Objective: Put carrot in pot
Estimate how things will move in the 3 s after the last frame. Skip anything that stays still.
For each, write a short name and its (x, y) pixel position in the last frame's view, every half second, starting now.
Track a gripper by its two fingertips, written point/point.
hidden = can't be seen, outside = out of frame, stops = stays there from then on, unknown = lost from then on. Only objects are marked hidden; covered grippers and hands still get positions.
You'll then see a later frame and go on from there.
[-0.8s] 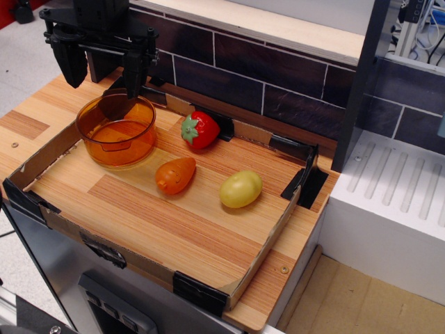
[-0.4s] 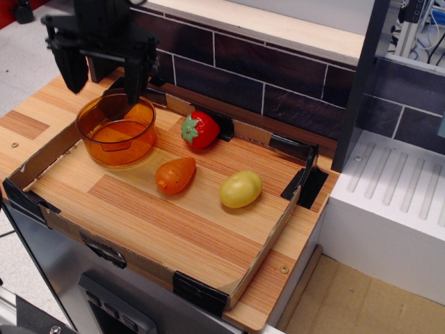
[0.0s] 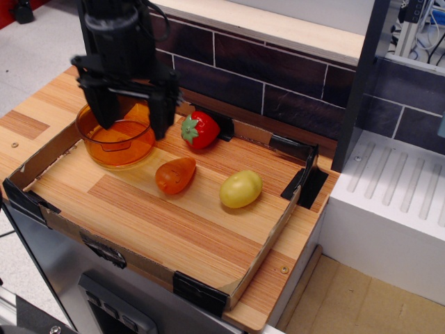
orange toy carrot: (175, 175) (175, 175) (175, 175) (164, 163) (144, 120) (117, 100) (117, 132)
black robot gripper: (106, 128)/(159, 139) (135, 165)/(185, 180) (142, 178)/(188, 198) (139, 175)/(174, 189) (120, 137)/(159, 145) (92, 114)/(130, 122) (84, 118)/(129, 131)

